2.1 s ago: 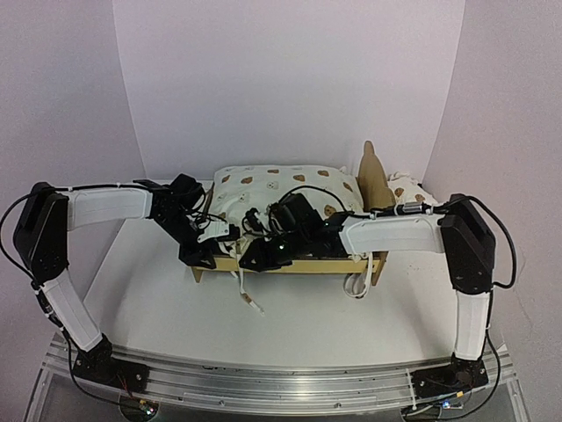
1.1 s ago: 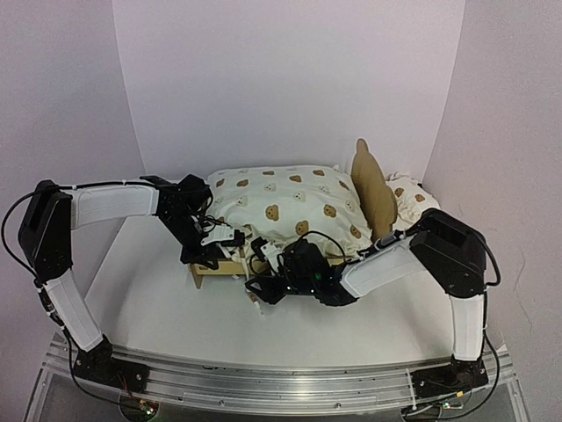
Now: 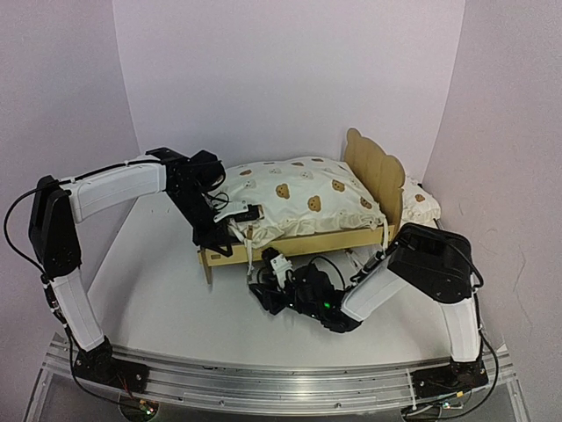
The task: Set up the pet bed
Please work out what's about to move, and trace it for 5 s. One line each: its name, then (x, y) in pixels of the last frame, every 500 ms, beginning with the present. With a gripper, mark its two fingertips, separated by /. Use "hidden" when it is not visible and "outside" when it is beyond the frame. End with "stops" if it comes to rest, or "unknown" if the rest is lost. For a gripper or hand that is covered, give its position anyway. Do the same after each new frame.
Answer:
large bear-print cushion with ties: (297, 199) (297, 198) (297, 196) (297, 196) (293, 198) (286, 203) (282, 205) stops
robot's left gripper: (230, 251)/(230, 253) (231, 250)/(231, 251) (232, 247)/(233, 249) (234, 247)/(234, 248) (228, 256)/(228, 258) (221, 251)/(224, 264) (207, 232)/(205, 253) (233, 243)/(230, 264) (227, 258)/(227, 258) (214, 242)/(214, 243) (205, 250)/(203, 268)
robot's right gripper: (251, 285)/(264, 277) (260, 276)/(271, 268) (250, 265)/(262, 257) (251, 260)/(251, 260) (267, 303)/(267, 303) (267, 307)/(267, 307) (269, 310)/(269, 310) (274, 314)/(274, 314) (284, 329)/(284, 328) (272, 329)/(272, 328) (247, 335)/(247, 334)

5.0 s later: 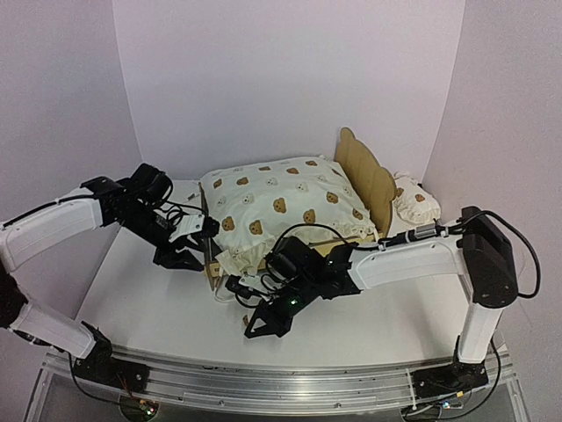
robot's left gripper: (205, 250)/(203, 268) (212, 292)/(203, 317) (219, 295)/(214, 310) (218, 302)/(218, 302) (206, 295)/(206, 295) (205, 285)/(205, 285) (201, 282)/(201, 282) (204, 282)/(204, 282) (217, 282)/(217, 282) (220, 290)/(220, 290) (219, 292)/(219, 292)
robot's right gripper: (247, 335)/(247, 334) (216, 326)/(216, 326) (212, 317)/(212, 317) (213, 315)/(214, 314) (226, 286)/(232, 283) (215, 282)/(224, 281) (214, 276)/(214, 276) (216, 281)/(216, 281) (216, 288)/(220, 287) (236, 292)/(246, 288) (229, 294)/(237, 290)

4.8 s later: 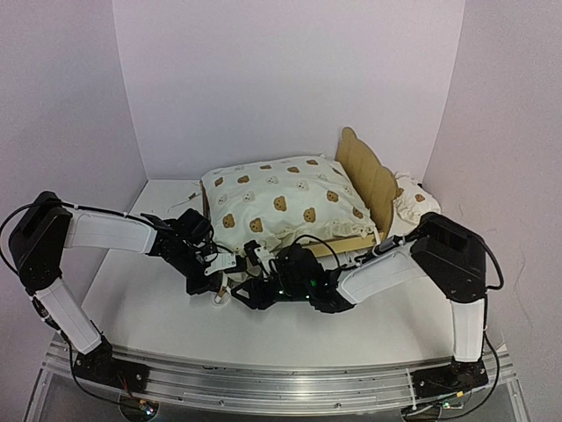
robot's left gripper: (221, 290)/(221, 290) (219, 292)/(219, 292) (223, 294)/(223, 294) (224, 294)/(224, 294) (224, 294)/(224, 294) (224, 293)/(224, 295) (213, 262)/(211, 279) (233, 263)/(231, 280) (235, 274)/(235, 275) (235, 257)/(235, 257) (236, 240)/(236, 240)
robot's right gripper: (232, 293)/(243, 288) (227, 292)/(235, 289) (234, 295)/(242, 292) (232, 291)/(238, 289) (227, 297)/(233, 296) (233, 297)/(233, 297) (241, 294)/(241, 294) (234, 284)/(234, 284) (229, 278)/(229, 278) (252, 300)/(261, 292) (231, 290)/(243, 281)

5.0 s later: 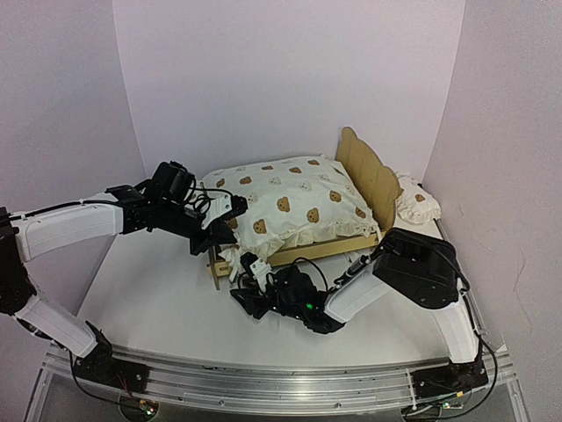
wooden pet bed frame: (306, 215) (306, 215) (306, 215) (301, 212) (290, 207) (282, 204) stops
large bear-print cushion with ties: (287, 207) (287, 207) (287, 207) (283, 205) (276, 200) (270, 196) stops
robot's left gripper: (236, 240)/(236, 240) (235, 239)/(235, 239) (227, 216)/(228, 216) (205, 202)/(205, 202) (193, 196)/(193, 196) (180, 266)/(180, 271) (181, 279)/(167, 308) (252, 215)/(251, 242) (300, 223)/(303, 244) (310, 215)/(316, 235) (320, 220)/(320, 222)
robot's right gripper: (232, 292)/(244, 282) (229, 281)/(231, 280) (243, 290)/(243, 290) (280, 302)/(280, 302) (298, 301)/(298, 301) (292, 292)/(295, 290) (335, 245)/(350, 242) (350, 255)/(361, 254) (351, 280)/(360, 277) (353, 274)/(354, 274) (347, 268)/(352, 266)

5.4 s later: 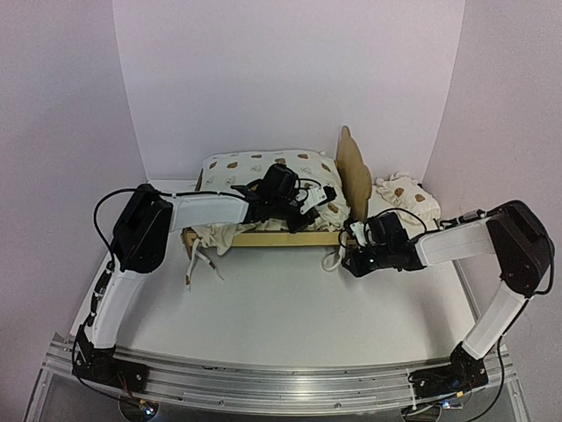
robot's left gripper: (315, 216)/(316, 216) (314, 213)/(314, 213) (300, 198)/(300, 198) (296, 193)/(296, 193) (290, 193)/(290, 193) stops
robot's right gripper: (343, 263)/(351, 260) (344, 261)/(344, 261) (335, 194)/(335, 194) (331, 181)/(331, 181) (322, 170)/(322, 170) (317, 162)/(317, 162) (319, 171)/(319, 170) (323, 176)/(323, 176) (322, 175)/(322, 175) (320, 191)/(320, 191) (318, 206)/(322, 203)

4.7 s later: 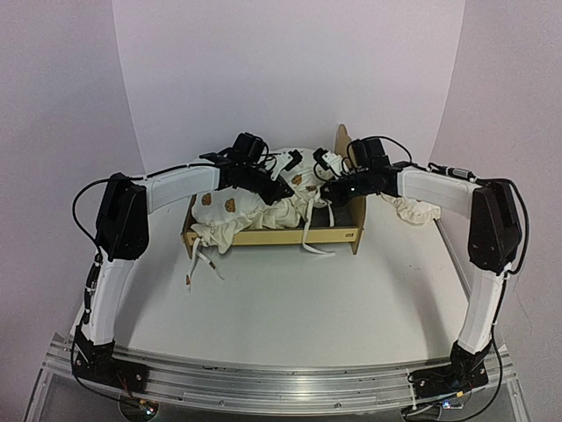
robot's left gripper: (290, 194)/(290, 194) (291, 194)/(291, 194) (295, 199)/(295, 199) (296, 200)/(296, 200) (296, 200)/(296, 200) (296, 200)/(296, 200) (297, 202)/(297, 202) (297, 204)/(297, 204) (298, 203)/(298, 203) (308, 198)/(308, 198) (313, 200)/(315, 201)
robot's right gripper: (319, 193)/(319, 193) (317, 214)/(325, 209) (332, 217)/(344, 213) (340, 260)/(347, 258) (329, 254)/(336, 254) (330, 254)/(338, 255) (326, 241)/(335, 242) (325, 242)/(332, 243) (334, 248)/(334, 248) (358, 258)/(358, 258) (379, 281)/(379, 281)

